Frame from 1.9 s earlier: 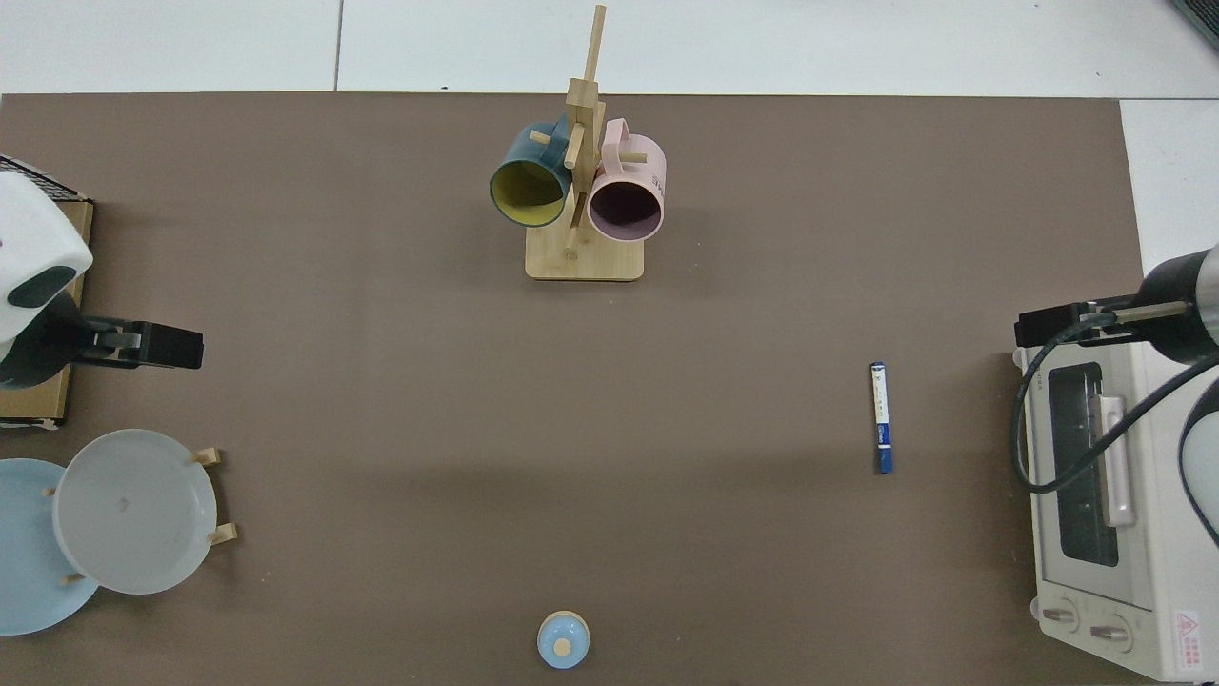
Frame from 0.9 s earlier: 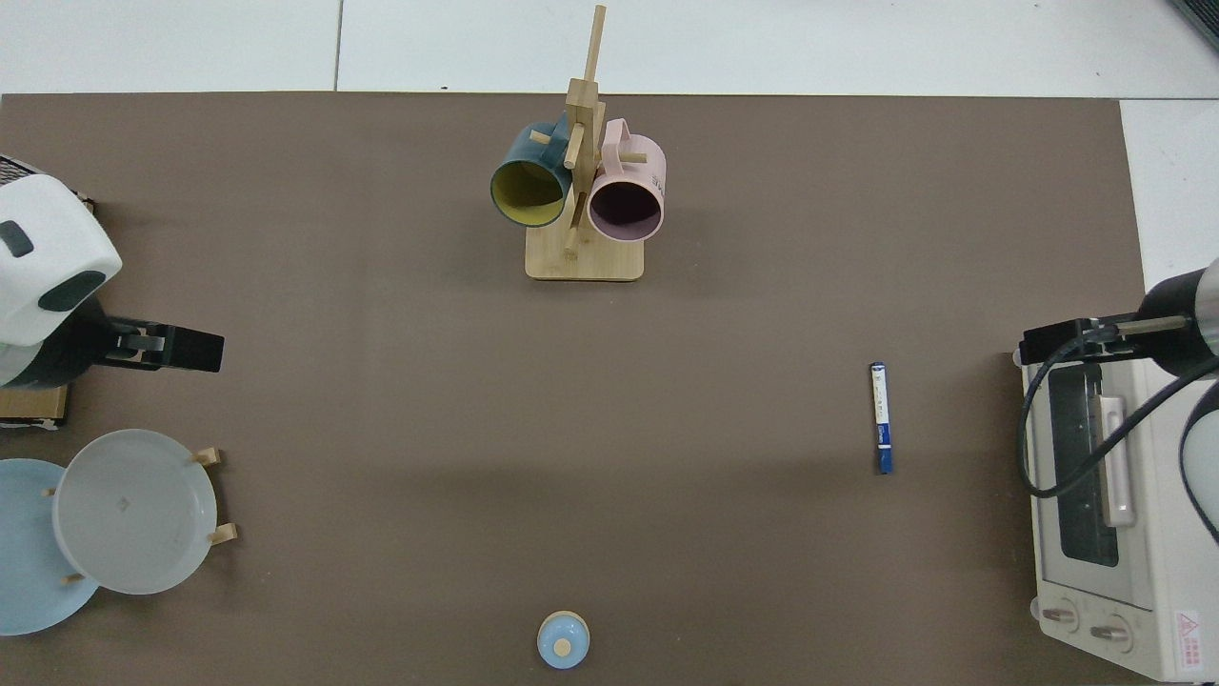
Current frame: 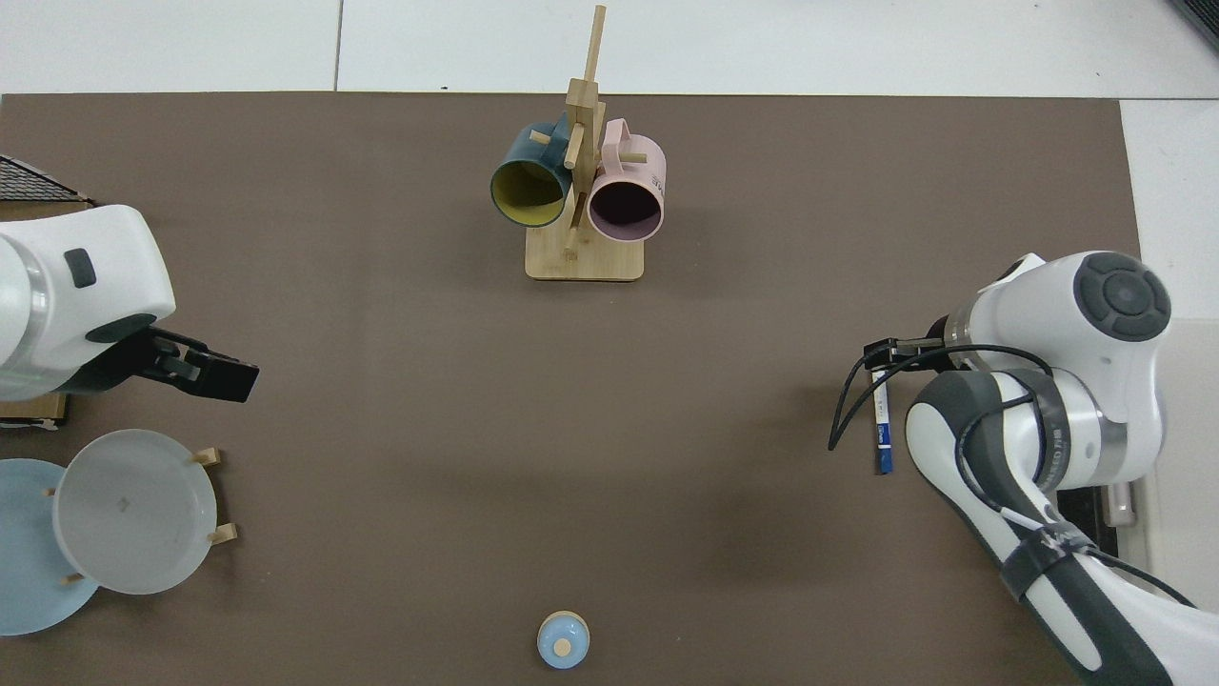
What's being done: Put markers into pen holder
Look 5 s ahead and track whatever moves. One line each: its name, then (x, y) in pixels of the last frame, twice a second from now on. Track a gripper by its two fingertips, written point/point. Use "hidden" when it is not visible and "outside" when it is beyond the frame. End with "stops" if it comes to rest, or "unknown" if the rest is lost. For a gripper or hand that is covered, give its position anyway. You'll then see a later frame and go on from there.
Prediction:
blue and white marker: (880, 417) (880, 417) hidden hidden hidden (783, 404) (656, 394) (573, 380) (533, 369) (543, 380) (563, 406)
robot's left gripper: (240, 376)/(142, 338) (289, 403)/(210, 338) (358, 444)/(297, 362) (373, 455)/(329, 367) (388, 458)/(357, 367) (381, 455)/(364, 360) (404, 451)/(382, 354) (474, 468)/(426, 381) (504, 473)/(449, 383) (524, 446)/(491, 350) (532, 444)/(511, 359)
robot's right gripper: (943, 364)/(873, 363) (916, 380)/(850, 376) (907, 385)/(852, 382) (883, 388)/(868, 387) (868, 383)/(856, 380) (828, 378)/(817, 370) (683, 389)/(676, 375) (594, 377)/(590, 361) (580, 374)/(577, 357) (583, 382)/(579, 366) (583, 401)/(578, 386)

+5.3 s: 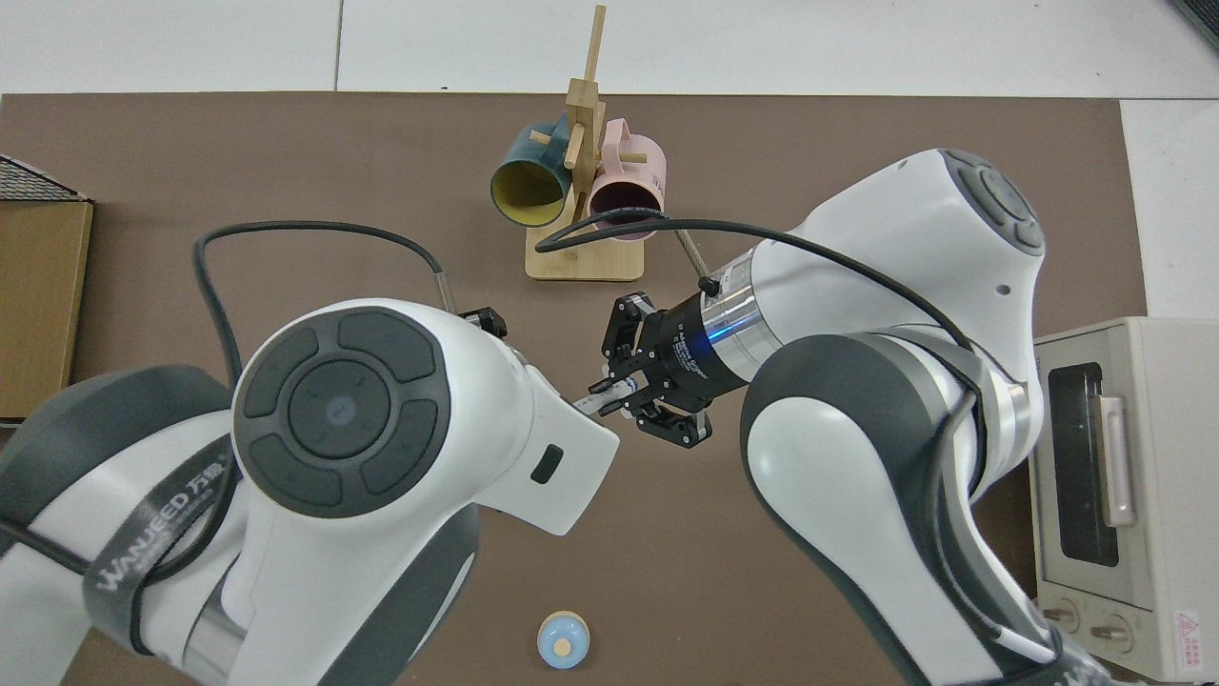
blue and white marker: (575, 412) (581, 399) (581, 398) (581, 398) (578, 398) (575, 398) (486, 378) (235, 320) (71, 310) (0, 307) hidden
robot's left gripper: (523, 447)/(503, 365) (523, 426)/(520, 410) (522, 425)/(518, 407) (523, 428)/(517, 404) (526, 436)/(515, 387) (523, 427)/(518, 406) (432, 407)/(426, 388) (157, 347)/(151, 327) outside outside outside
robot's right gripper: (606, 406)/(599, 391) (612, 395)/(605, 380) (611, 394)/(604, 379) (611, 394)/(605, 378) (610, 398)/(603, 382) (609, 395)/(602, 380) (648, 421)/(619, 371) (836, 386)/(756, 336) (1022, 317)/(926, 312) (1076, 303)/(978, 312) (1080, 305)/(983, 313)

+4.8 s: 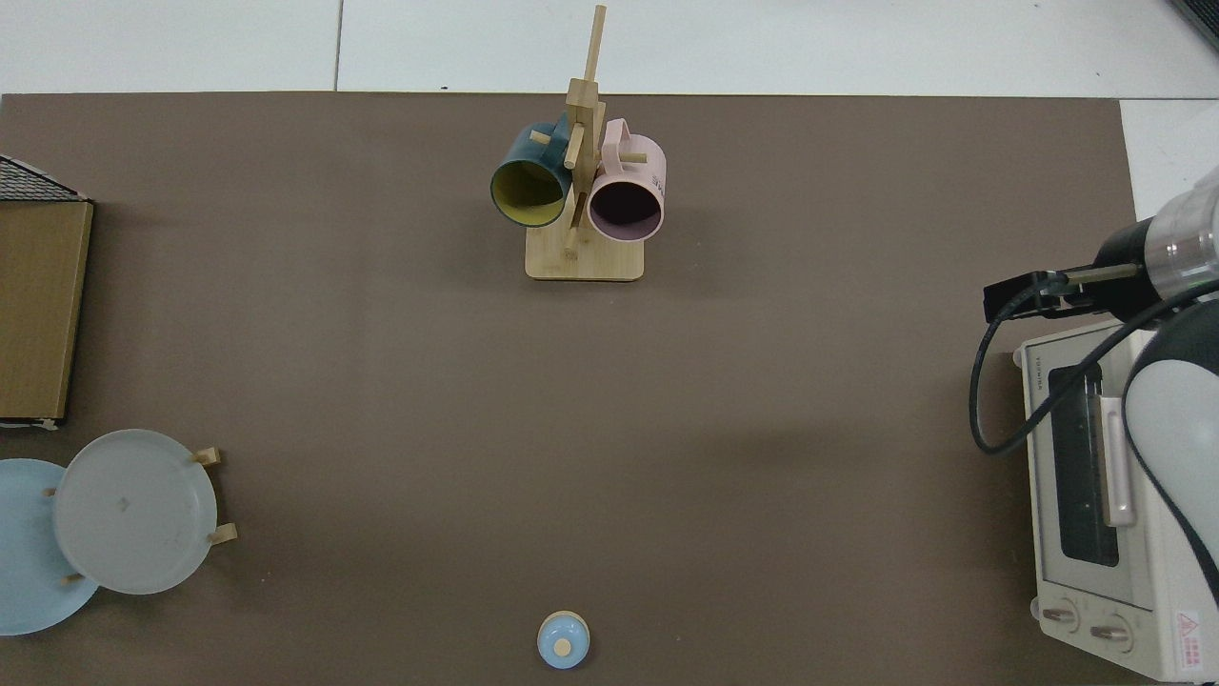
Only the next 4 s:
robot's left gripper: outside outside outside outside outside outside (166, 368)/(89, 319) (215, 327)/(120, 304) (153, 337)/(46, 329)

